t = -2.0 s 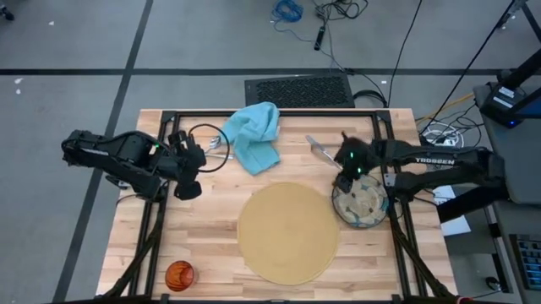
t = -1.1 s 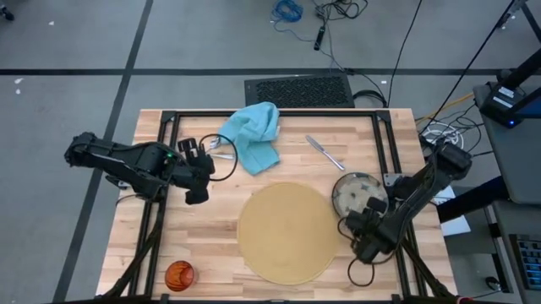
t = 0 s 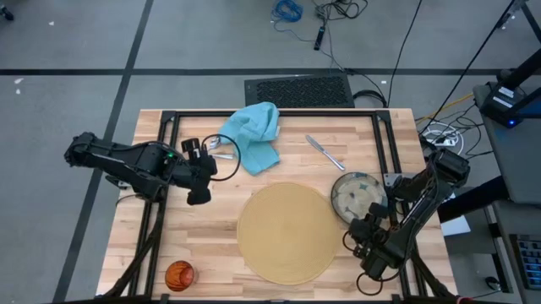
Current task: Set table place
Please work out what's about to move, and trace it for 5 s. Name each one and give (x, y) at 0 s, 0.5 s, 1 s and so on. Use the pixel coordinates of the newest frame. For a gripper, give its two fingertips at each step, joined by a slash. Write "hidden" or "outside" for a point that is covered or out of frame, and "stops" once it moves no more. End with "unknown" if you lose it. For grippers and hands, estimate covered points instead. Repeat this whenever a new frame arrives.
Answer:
patterned ceramic plate: (359, 200) (359, 198) (359, 198) (356, 195) (352, 193) (345, 193) (314, 206) (289, 222) (289, 224) stops
round yellow placemat: (288, 233) (288, 233) (288, 233) (288, 233) (288, 233) (288, 233) (288, 233) (280, 240) stops
robot's left gripper: (213, 168)/(214, 168) (214, 168)/(214, 168) (217, 168)/(217, 168) (217, 168)/(217, 168) (217, 169)/(217, 169) (217, 168)/(217, 169) (217, 168)/(217, 168) (216, 164)/(216, 164) (217, 164)/(217, 164) (218, 162)/(218, 162) (223, 155)/(223, 155)
robot's right gripper: (358, 229)/(362, 220) (359, 227)/(362, 219) (358, 219)/(361, 212) (359, 214)/(359, 213) (357, 209)/(357, 209) (345, 214)/(345, 214) (322, 226)/(322, 226) (303, 241)/(303, 241) (305, 257)/(303, 252) (300, 258)/(298, 250) (301, 263)/(300, 253)

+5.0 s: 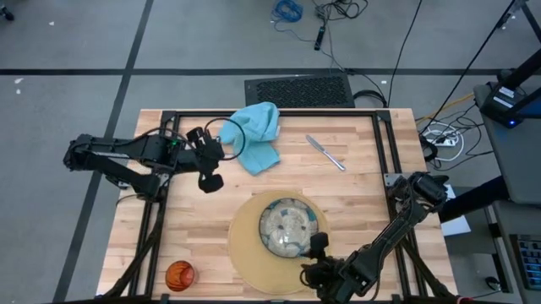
orange glass cup: (180, 275) (180, 275) (180, 275) (180, 275) (180, 275) (181, 275) (190, 264) (219, 223) (260, 155) (286, 127) (283, 127)
robot's left gripper: (223, 155)/(223, 155) (219, 166)/(219, 166) (180, 206)/(180, 206) (181, 245)/(181, 246) (178, 248)/(178, 261) (180, 251)/(181, 263) (188, 253)/(189, 255) (217, 210)/(217, 210) (255, 141)/(255, 141) (283, 116)/(283, 116) (280, 118)/(280, 118)
robot's right gripper: (301, 263)/(300, 253) (304, 260)/(304, 251) (303, 260)/(303, 250) (302, 259)/(302, 249) (301, 258)/(301, 249) (300, 260)/(301, 250) (299, 261)/(300, 251) (301, 262)/(301, 252) (310, 272)/(311, 262) (310, 263)/(312, 254) (308, 257)/(310, 249)

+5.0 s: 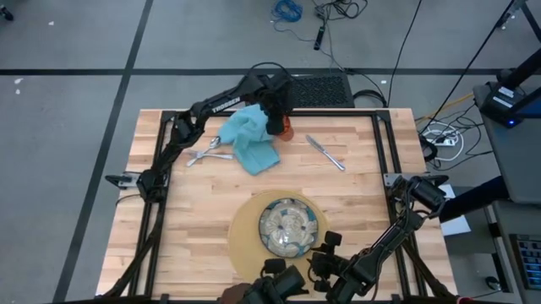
orange glass cup: (283, 127) (283, 131) (284, 133) (286, 139) stops
robot's left gripper: (280, 118)/(280, 118) (285, 122)/(285, 123) (286, 127)/(286, 128) (288, 129)/(288, 130) (288, 126)/(288, 132) (281, 118)/(281, 125) (264, 162)/(263, 169) (264, 180)/(265, 186) (264, 203)/(265, 207) (256, 206)/(256, 209) (259, 217)/(261, 218)
robot's right gripper: (308, 257)/(310, 249) (306, 255)/(309, 246) (306, 254)/(308, 245) (306, 254)/(309, 245) (306, 254)/(309, 245) (307, 252)/(310, 243) (313, 243)/(316, 234) (325, 246)/(330, 238) (327, 236)/(333, 230) (320, 237)/(324, 233) (317, 231)/(322, 227)

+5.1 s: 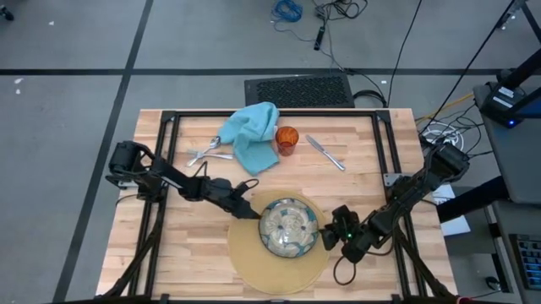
patterned ceramic plate: (288, 228) (288, 228) (286, 229) (282, 228) (281, 228) (281, 228) (280, 228) (280, 230) (281, 233) (281, 234) (276, 232)
robot's left gripper: (259, 218)/(261, 219) (261, 218)/(263, 219) (264, 224)/(266, 224) (255, 220)/(256, 221) (255, 221)/(256, 222) (254, 222)/(255, 223) (250, 218)/(253, 221) (251, 218)/(254, 221) (253, 218)/(255, 220) (261, 229)/(261, 229) (259, 226)/(259, 227)
robot's right gripper: (320, 230)/(325, 226) (313, 228)/(317, 225) (312, 228)/(316, 226) (313, 230)/(315, 227) (311, 229)/(314, 226) (304, 231)/(307, 229) (304, 233)/(306, 230) (302, 231)/(304, 228) (301, 230)/(303, 227) (299, 229)/(299, 228) (297, 228)/(298, 228)

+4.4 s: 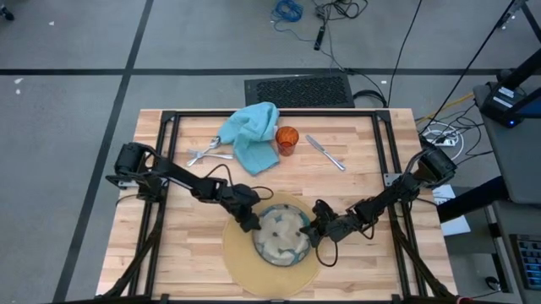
patterned ceramic plate: (281, 235) (277, 232) (272, 230) (269, 236) (267, 241) (266, 243) stops
robot's left gripper: (260, 228)/(261, 229) (260, 228)/(260, 228) (254, 221)/(254, 221) (248, 230)/(248, 230) (246, 236)/(246, 236) (243, 237)/(244, 238) (244, 236)/(245, 237) (244, 235)/(244, 236) (241, 231)/(243, 237) (242, 230)/(243, 236) (239, 221)/(240, 228)
robot's right gripper: (299, 229)/(301, 227) (298, 229)/(298, 228) (292, 226)/(292, 226) (287, 233)/(288, 232) (287, 237)/(288, 236) (286, 243)/(286, 242) (287, 244)/(288, 243) (287, 246)/(288, 243) (289, 245)/(291, 240) (289, 245)/(291, 239) (290, 240)/(292, 234)

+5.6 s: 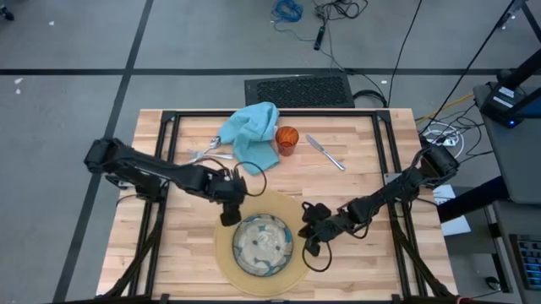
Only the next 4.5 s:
patterned ceramic plate: (263, 245) (263, 245) (263, 245) (273, 235) (282, 224) (290, 217) (289, 223) (289, 227) stops
round yellow placemat: (265, 243) (265, 243) (265, 243) (272, 234) (280, 225) (287, 218) (287, 222) (287, 226) stops
robot's left gripper: (238, 195)/(239, 203) (233, 198)/(233, 198) (232, 199)/(232, 199) (231, 201)/(231, 201) (230, 204)/(230, 204) stops
robot's right gripper: (298, 235)/(298, 233) (304, 241)/(304, 241) (306, 237)/(306, 237) (312, 228)/(312, 228) (316, 207)/(316, 207) (326, 198)/(326, 198) (331, 218)/(331, 218) (333, 226)/(333, 226) (324, 220)/(324, 220) (314, 216)/(314, 214)

